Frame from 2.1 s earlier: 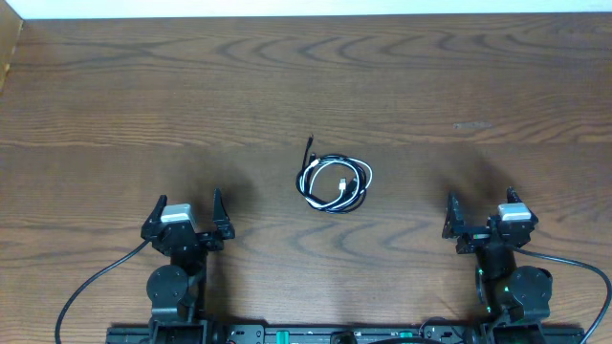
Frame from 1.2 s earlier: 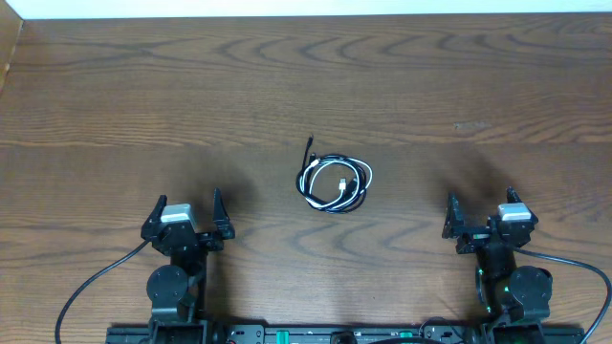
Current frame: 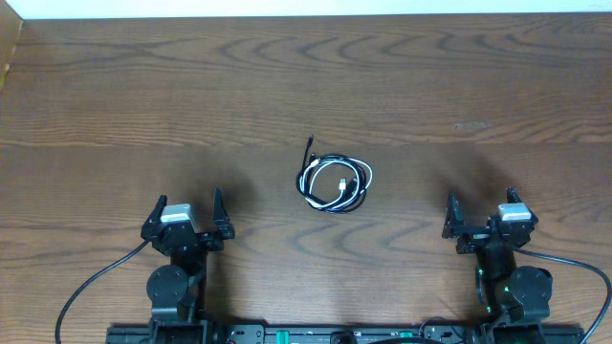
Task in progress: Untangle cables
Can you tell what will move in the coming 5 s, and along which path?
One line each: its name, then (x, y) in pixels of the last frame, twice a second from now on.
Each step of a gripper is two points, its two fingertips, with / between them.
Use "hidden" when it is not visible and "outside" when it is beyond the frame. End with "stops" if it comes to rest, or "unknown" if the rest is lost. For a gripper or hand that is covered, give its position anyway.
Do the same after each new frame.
robot's left gripper: (167, 197)/(217, 192) (167, 197)/(217, 192) (167, 197)/(217, 192) (179, 196)/(227, 193) (177, 149)/(229, 149) (223, 117)/(272, 125) (250, 131)/(297, 141) (296, 159)/(333, 161) (295, 180)/(313, 178) (292, 185)/(306, 183) (293, 188)/(304, 185)
robot's right gripper: (451, 193)/(505, 190) (451, 193)/(505, 190) (451, 193)/(505, 190) (456, 191)/(510, 189) (468, 186)/(528, 184) (470, 166)/(533, 161) (436, 153)/(487, 146) (411, 150)/(450, 143) (418, 156)/(452, 155) stops

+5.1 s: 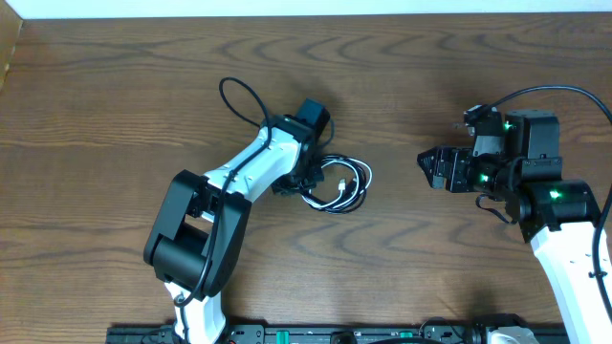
thick black cable: (329, 180) (337, 170) (345, 161) (351, 150) (355, 137) (358, 130) (362, 135) (374, 142) (382, 155) (388, 166) (388, 166)
thin black cable: (332, 183) (338, 176) (343, 168) (348, 158) (352, 146) (356, 140) (360, 146) (373, 155) (383, 170) (391, 182) (390, 182)
white cable: (336, 183) (341, 174) (347, 164) (352, 153) (355, 140) (358, 133) (363, 134) (376, 138) (383, 160) (389, 178) (389, 178)
robot's left gripper: (295, 189)/(302, 187) (307, 186)/(308, 186) (326, 151)/(327, 150) (361, 130)/(362, 130) (357, 117)/(358, 116) (360, 108)/(361, 107) (368, 97)/(369, 96) (344, 68)/(345, 67) (309, 101)/(310, 100) (344, 136)/(362, 135) (358, 159)/(377, 160)
robot's right gripper: (419, 158)/(454, 158) (420, 157)/(457, 157) (421, 150)/(456, 151) (409, 127)/(439, 127) (382, 135)/(402, 136) (360, 137)/(378, 140) (355, 138)/(375, 143) (392, 159)/(405, 165) (416, 184)/(434, 191) (441, 156)/(465, 166) (448, 155)/(474, 166)

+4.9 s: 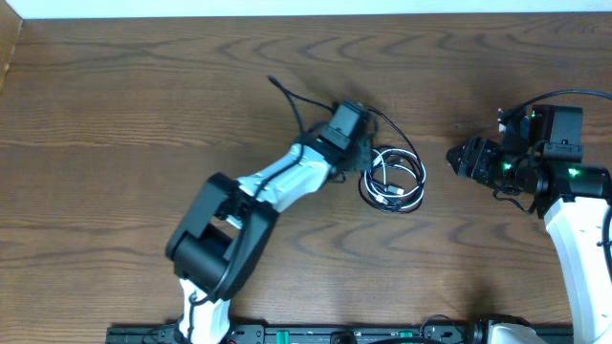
thick black cable: (388, 166) (386, 167) (360, 140) (355, 130) (347, 132) (344, 132) (335, 134) (360, 151) (385, 169) (391, 171) (392, 170)
thin black cable: (391, 182) (387, 184) (363, 159) (364, 159) (357, 156) (366, 155) (387, 160) (397, 168) (407, 177) stops
white cable: (389, 178) (388, 180) (360, 155) (356, 152) (347, 152) (361, 152) (392, 158) (399, 164) (405, 171) stops
robot's left gripper: (352, 153)/(372, 154) (364, 161)/(365, 161) (366, 117)/(367, 117) (357, 99)/(358, 98) (357, 98)/(359, 97) (305, 80)/(306, 80) (230, 104)/(232, 104) (285, 143)/(287, 143) (326, 162)/(349, 164) (348, 159)/(382, 162) (342, 154)/(381, 159)
robot's right gripper: (448, 154)/(474, 165) (447, 158)/(473, 169) (422, 154)/(444, 161) (383, 148)/(403, 152) (363, 142)/(380, 147) (398, 167)/(398, 167) (459, 168)/(459, 168) (453, 177)/(453, 177) (439, 178)/(439, 178) stops

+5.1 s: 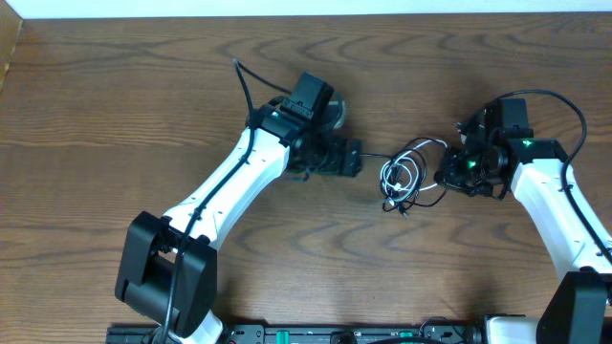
thick black cable: (392, 170) (390, 175) (388, 180) (381, 177) (373, 172) (365, 167) (357, 153) (331, 172) (300, 178) stops
thin black cable: (409, 178) (411, 178) (413, 179) (405, 178) (395, 177) (385, 176) (380, 167) (356, 178) (327, 180) stops
white cable: (406, 174) (409, 173) (411, 172) (406, 170) (399, 168) (392, 165) (381, 161) (352, 169) (324, 168) stops
robot's left gripper: (320, 163)/(361, 167) (333, 146)/(373, 150) (374, 152)/(409, 143) (403, 163)/(434, 154) (413, 154)/(431, 149) (371, 133)/(372, 133) (299, 92)/(300, 91) (229, 120)/(230, 120) (234, 135)/(262, 133) (282, 176)/(309, 189) (288, 209)/(310, 223)
robot's right gripper: (436, 177)/(436, 177) (436, 175)/(436, 175) (442, 171)/(442, 171) (441, 171)/(441, 171) (441, 171)/(441, 171) (444, 171)/(444, 171) (468, 182)/(468, 182) (505, 199)/(507, 200) (459, 171)/(485, 182) stops

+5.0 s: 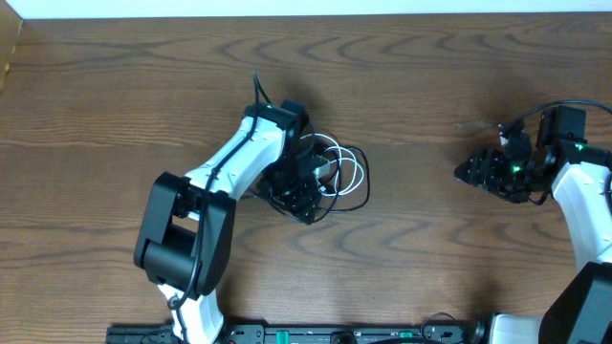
thick black cable: (302, 179) (302, 179) (312, 174) (359, 149) (391, 123) (364, 95) (341, 76) (339, 77) (332, 81) (306, 84) (308, 88)
thin black cable: (327, 180) (327, 180) (337, 178) (389, 172) (428, 166) (406, 163) (375, 154) (369, 153) (369, 154) (366, 158) (364, 161)
white cable: (326, 168) (328, 169) (339, 167) (383, 158) (418, 149) (403, 143) (378, 133) (369, 135) (368, 139) (361, 144) (357, 149)
robot's left gripper: (288, 209)/(310, 223) (306, 220)/(325, 233) (331, 225)/(333, 227) (381, 134)/(383, 134) (381, 70)/(383, 70) (331, 16)/(332, 16) outside outside outside outside outside
robot's right gripper: (457, 172)/(481, 183) (452, 173)/(477, 183) (451, 171)/(477, 182) (427, 136)/(443, 141) (397, 127)/(414, 134) (404, 136)/(423, 145) (406, 139)/(423, 147) (367, 110)/(386, 112) (356, 99)/(363, 98) (342, 102)/(361, 96) (354, 133)/(373, 119)

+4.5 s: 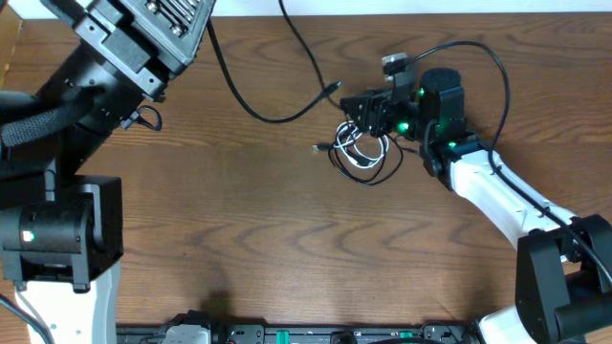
thick black cable: (306, 84) (308, 88) (310, 93) (320, 99) (341, 104) (348, 97) (349, 127) (361, 141) (327, 142) (338, 154) (365, 168)
thin black cable: (366, 158) (364, 161) (362, 165) (382, 175) (424, 191) stops
white cable: (361, 144) (357, 149) (353, 153) (373, 163) (419, 176) (421, 173) (418, 179) (422, 176) stops
robot's left gripper: outside outside outside (251, 3)/(252, 3) (273, 45)/(275, 44) (285, 61)/(286, 60) (281, 78)/(283, 77) (275, 86)/(277, 85) (275, 89)/(276, 89) (274, 87)/(276, 86) (304, 125)/(306, 124)
robot's right gripper: (342, 102)/(361, 96) (354, 133)/(373, 119) (325, 130)/(334, 118) (380, 132)/(380, 132) (419, 142)/(419, 142) (406, 106)/(406, 106) (402, 146)/(402, 146) (467, 200)/(467, 200) (379, 124)/(380, 123) (305, 115)/(316, 112) (370, 123)/(401, 126)

